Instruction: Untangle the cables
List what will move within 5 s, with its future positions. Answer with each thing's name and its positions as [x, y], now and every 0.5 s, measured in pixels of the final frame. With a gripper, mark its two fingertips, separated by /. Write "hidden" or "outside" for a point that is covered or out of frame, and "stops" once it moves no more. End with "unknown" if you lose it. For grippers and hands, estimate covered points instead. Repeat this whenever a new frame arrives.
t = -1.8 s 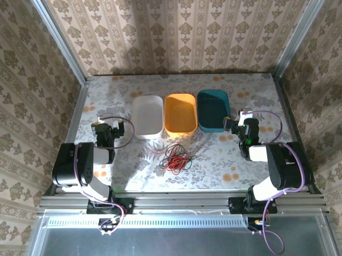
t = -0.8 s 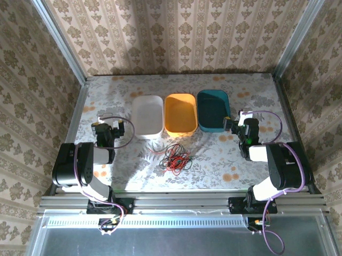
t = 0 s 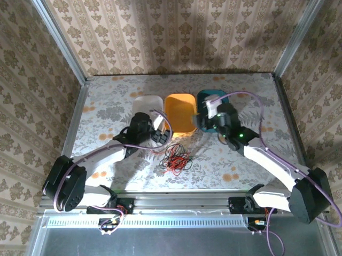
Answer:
red cable: [172, 156] [172, 156] [173, 155] [175, 153] [177, 151] [177, 150] [177, 150] [178, 150] [188, 146] [191, 145] [194, 145]
red cable: [178, 160] [178, 161] [178, 160] [178, 159] [178, 157] [179, 156] [179, 156] [181, 153] [191, 149] [193, 148] [195, 147]
red cable: [176, 164] [176, 165] [176, 165] [176, 163] [176, 162] [177, 160] [177, 159] [179, 157] [189, 155] [190, 158] [192, 162]
black cable: [176, 156] [176, 157] [176, 157] [177, 155] [177, 154] [178, 153] [178, 153] [180, 151] [188, 148] [190, 148] [191, 147]
green cable: [177, 159] [177, 160] [177, 160] [178, 160] [179, 159] [180, 158] [180, 157] [182, 155] [194, 152] [197, 151] [201, 150]
robot's left gripper: [155, 119]/[170, 129] [160, 135]/[173, 147] [164, 138]/[176, 151] [171, 143]/[174, 146] [175, 140]/[175, 140] [176, 136]/[176, 136] [173, 138]/[173, 138] [176, 140]/[176, 140] [180, 137]/[181, 137] [178, 138]/[179, 139] [173, 128]/[180, 138]
robot's right gripper: [196, 113]/[212, 107] [183, 149]/[193, 139] [187, 152]/[196, 143] [187, 156]/[195, 149] [188, 148]/[196, 143] [185, 150]/[194, 144] [185, 153]/[193, 147] [184, 145]/[184, 145] [201, 134]/[201, 134] [203, 131]/[203, 131] [202, 134]/[202, 134]

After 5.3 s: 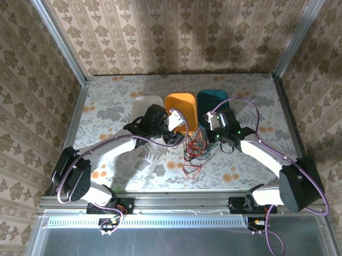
red cable: [195, 145] [195, 145] [195, 145] [195, 144] [191, 133] [186, 119] [167, 98] [150, 98] [147, 108] [153, 114] [155, 115]
red cable: [192, 164] [194, 167] [194, 168] [196, 170] stops
robot's left gripper: [177, 126]/[184, 135] [184, 125]/[189, 132] [191, 130]/[193, 135] [194, 130]/[194, 131] [192, 119]/[192, 119] [184, 103]/[184, 103] [154, 75]/[155, 75] [135, 76]/[135, 76] [141, 91]/[141, 91] [152, 105]/[152, 105] [152, 103]/[159, 103]
robot's right gripper: [202, 134]/[202, 134] [202, 135]/[202, 135] [201, 136]/[201, 136] [197, 140]/[208, 138] [196, 148]/[208, 146] [198, 147]/[211, 145] [200, 147]/[213, 145] [206, 138]/[221, 137] [209, 136]/[225, 135] stops

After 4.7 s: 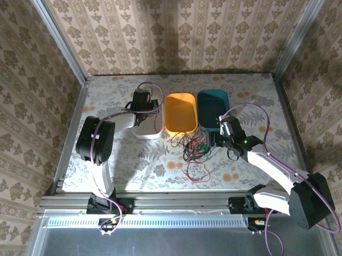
red cable: [156, 116] [154, 115] [154, 115] [153, 115] [153, 115] [153, 115] [151, 115] [149, 116] stops
robot's left gripper: [156, 104]/[156, 104] [147, 99]/[158, 99] [165, 121]/[174, 128] [163, 123]/[164, 124] [160, 124]/[163, 126] [165, 123]/[167, 124] [159, 118]/[159, 118] [152, 120]/[155, 121] [158, 102]/[169, 108] [187, 121]/[194, 130] [201, 124]/[205, 133]
robot's right gripper: [209, 136]/[225, 135] [209, 137]/[224, 135] [209, 137]/[225, 136] [209, 136]/[224, 135] [209, 136]/[224, 134] [209, 136]/[224, 134] [209, 136]/[224, 134] [209, 136]/[224, 134] [209, 136]/[224, 134] [204, 141]/[216, 139] [220, 135]/[233, 139]

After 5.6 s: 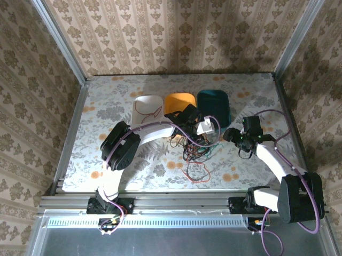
red cable: [197, 146] [197, 146] [198, 147] [199, 146] [198, 131] [195, 115] [190, 102] [170, 98] [150, 94] [143, 93] [147, 105]
red cable: [197, 170] [197, 170] [197, 171] [198, 171] [198, 171] [199, 169] [199, 169] [201, 168] [204, 167] stops
green cable: [205, 148] [204, 148] [204, 148] [204, 148] [203, 147] [202, 145] [202, 144] stops
robot's left gripper: [202, 136]/[204, 143] [199, 133]/[201, 140] [197, 141]/[199, 147] [200, 143]/[200, 144] [200, 117]/[200, 117] [190, 90]/[190, 91] [173, 59]/[173, 60] [134, 25]/[135, 25] [132, 26]/[132, 26] [142, 66]/[142, 66] [149, 96]/[149, 96]
robot's right gripper: [226, 136]/[239, 143] [226, 136]/[238, 142] [226, 136]/[238, 143] [225, 137]/[237, 143] [207, 141]/[220, 142] [205, 141]/[218, 142] [206, 141]/[219, 142] [207, 140]/[221, 142] stops

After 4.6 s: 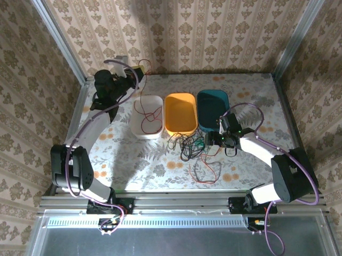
red cable: [145, 93] [147, 107] [147, 114] stops
red cable: [205, 167] [205, 167] [205, 167] [205, 167] [206, 167] [206, 167] [205, 167] [208, 167] [209, 166] [206, 160] [200, 148]
robot's left gripper: [143, 67]/[143, 67] [148, 105]/[148, 105] [142, 115]/[142, 115] [141, 112]/[153, 112] [188, 129]/[194, 141] [190, 124]/[197, 137] [175, 109]/[187, 119] [174, 111]/[186, 120] [175, 110]/[187, 120] [182, 115]/[192, 125] [187, 118]/[194, 129]
robot's right gripper: [208, 140]/[222, 141] [208, 140]/[222, 142] [208, 141]/[222, 143] [209, 143]/[223, 144] [210, 142]/[224, 143] [208, 144]/[221, 146] [201, 160]/[215, 156] [204, 152]/[215, 149] [208, 157]/[212, 156] [203, 135]/[204, 135] [197, 128]/[197, 128]

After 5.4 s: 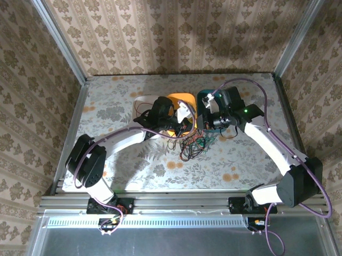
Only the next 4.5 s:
red cable: [194, 138] [178, 110] [150, 101] [151, 116] [150, 117] [150, 117] stops
robot's left gripper: [195, 124]/[195, 124] [178, 99]/[178, 99] [145, 87]/[145, 87] [143, 105]/[143, 105] [141, 104]/[142, 104] [138, 105]/[147, 109] [144, 90]/[158, 97] [147, 97]/[159, 102] [150, 102]/[159, 106] [148, 116]/[154, 118]
robot's right gripper: [195, 125]/[196, 125] [204, 120]/[217, 123] [214, 121]/[226, 126] [211, 124]/[224, 128] [210, 126]/[223, 130] [210, 127]/[223, 130] [210, 128]/[222, 131] [205, 129]/[218, 131] stops

